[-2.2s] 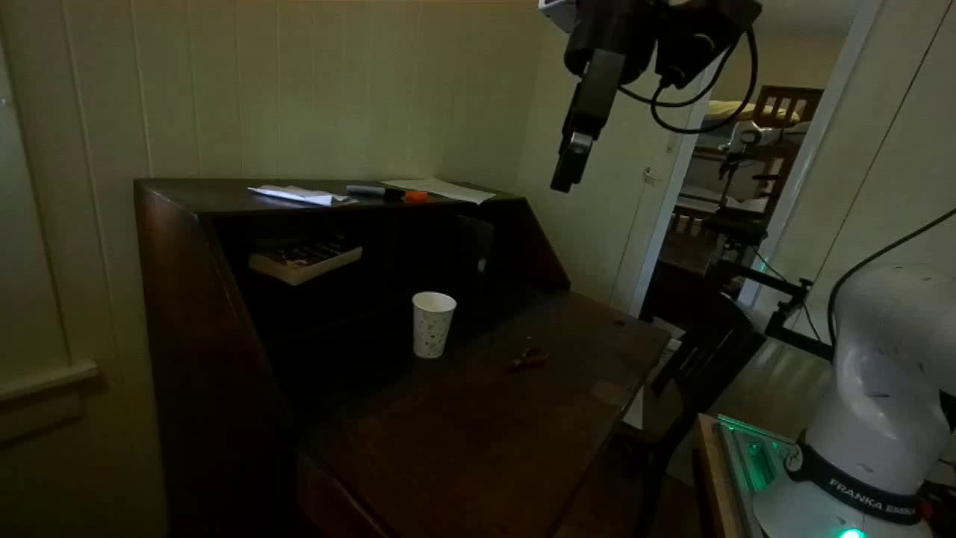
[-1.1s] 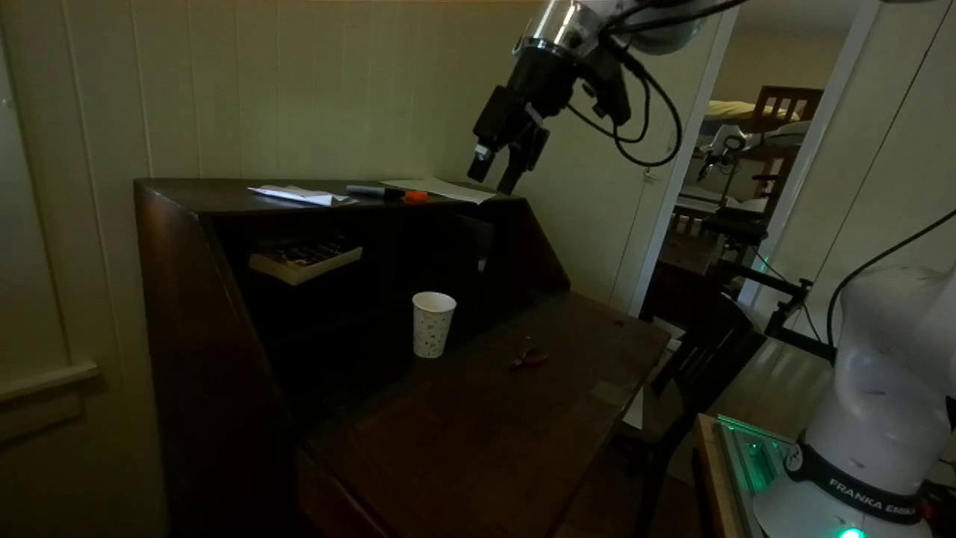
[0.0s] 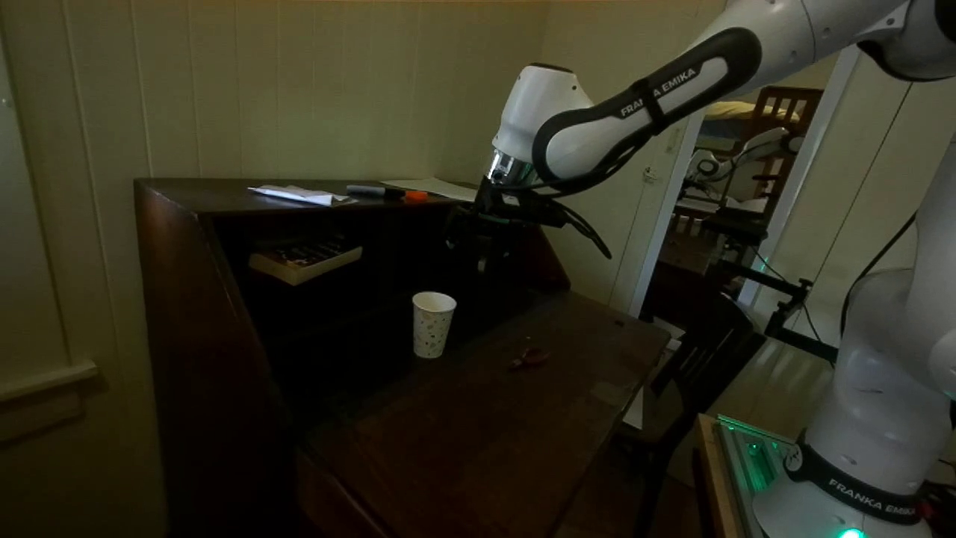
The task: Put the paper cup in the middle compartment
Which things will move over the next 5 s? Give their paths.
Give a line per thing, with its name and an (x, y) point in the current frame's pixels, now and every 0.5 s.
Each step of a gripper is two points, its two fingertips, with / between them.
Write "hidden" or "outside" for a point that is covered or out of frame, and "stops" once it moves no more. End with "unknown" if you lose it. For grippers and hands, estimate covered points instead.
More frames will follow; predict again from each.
white patterned paper cup: (432, 324) (432, 324) (432, 324) (432, 324) (433, 326) (430, 317) (430, 276) (432, 248) (429, 252) (426, 255) (421, 257)
gripper: (493, 264)/(452, 259) (495, 284)/(454, 280) (494, 291)/(453, 287) (478, 310)/(442, 304) (461, 316)/(447, 313) (453, 313)/(452, 313) (443, 261)/(442, 260) (463, 245)/(462, 245) (458, 253)/(457, 253) (451, 251)/(450, 250) (440, 256)/(439, 255)

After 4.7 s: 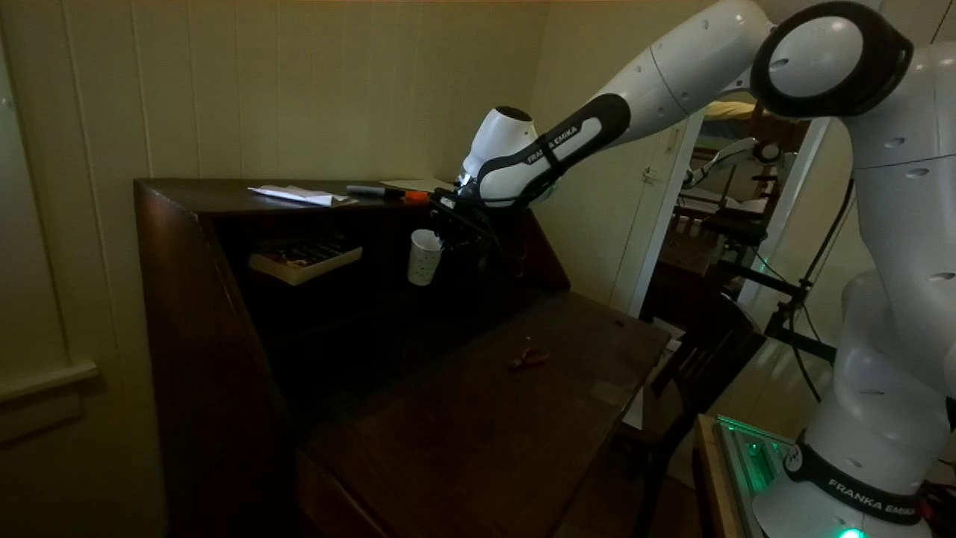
gripper: (443, 253)/(442, 252) (435, 255)/(434, 255) (425, 259)/(424, 258) (422, 261)/(422, 260) (423, 264)/(420, 262) (428, 265)/(412, 251) (430, 268)/(405, 245) (426, 265)/(402, 242) (422, 261)/(402, 234) (435, 246)/(417, 217) (466, 240)/(445, 213)

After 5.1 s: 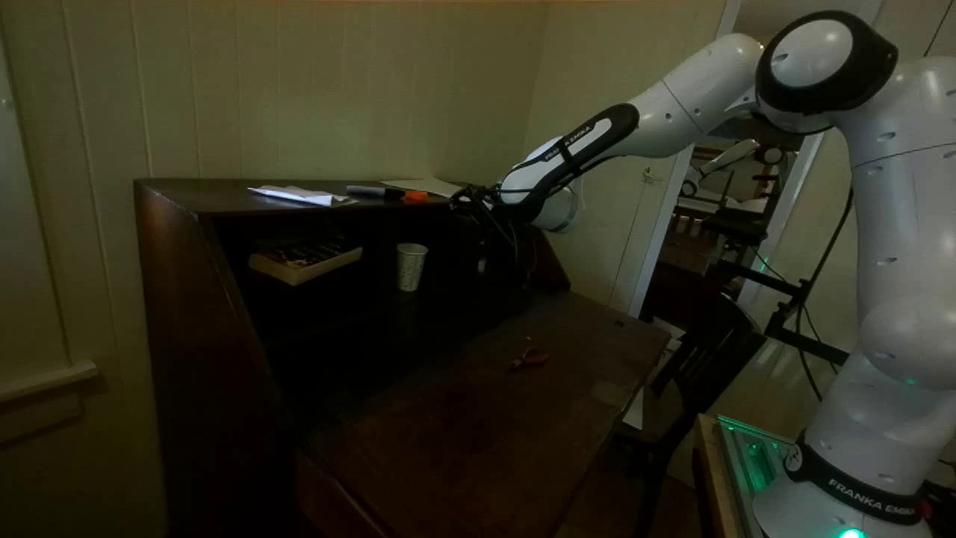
gripper: (471, 242)/(448, 216) (491, 267)/(459, 249) (469, 271)/(445, 258) (441, 270)/(435, 267) (428, 273)/(428, 273) (421, 271)/(421, 271) (413, 269)/(413, 269) (409, 267)/(408, 267) (414, 265)/(414, 265) (439, 268)/(426, 266) (497, 257)/(462, 256)

